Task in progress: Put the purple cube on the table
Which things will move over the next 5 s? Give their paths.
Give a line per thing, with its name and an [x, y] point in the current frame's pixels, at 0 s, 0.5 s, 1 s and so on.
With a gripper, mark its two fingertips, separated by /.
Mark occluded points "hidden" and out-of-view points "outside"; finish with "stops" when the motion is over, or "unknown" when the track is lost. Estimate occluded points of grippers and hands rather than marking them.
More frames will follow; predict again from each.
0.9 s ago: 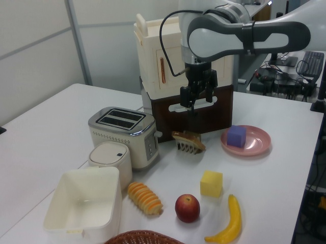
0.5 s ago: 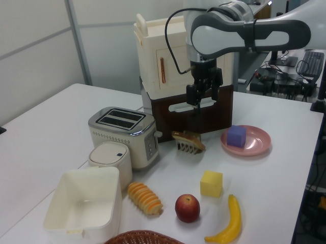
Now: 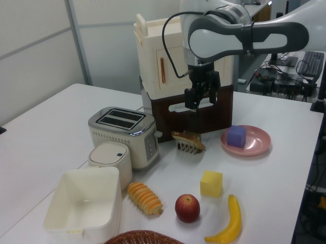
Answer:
purple cube: [236, 136] [236, 136] [236, 136] [236, 136] [237, 136] [238, 136] [238, 136] [238, 136] [239, 135] [233, 126] [210, 132]
gripper: [213, 103]/[197, 116] [246, 98]/[228, 107] [244, 115]/[228, 124] [246, 121]/[230, 131] [248, 121]/[232, 131] [245, 122]/[230, 133] [244, 119]/[229, 130] [245, 125]/[231, 136] [244, 129]/[235, 135] [238, 121]/[229, 128] [211, 118]/[202, 125]

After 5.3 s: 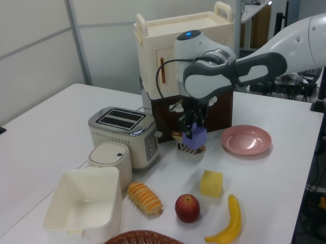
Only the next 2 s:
purple cube: [195, 136] [190, 147] [183, 168] [177, 170] [177, 170]
gripper: [199, 130]/[189, 138] [195, 137]/[185, 147] [197, 134]/[182, 148] [188, 120]/[172, 136] [192, 107]/[175, 122]

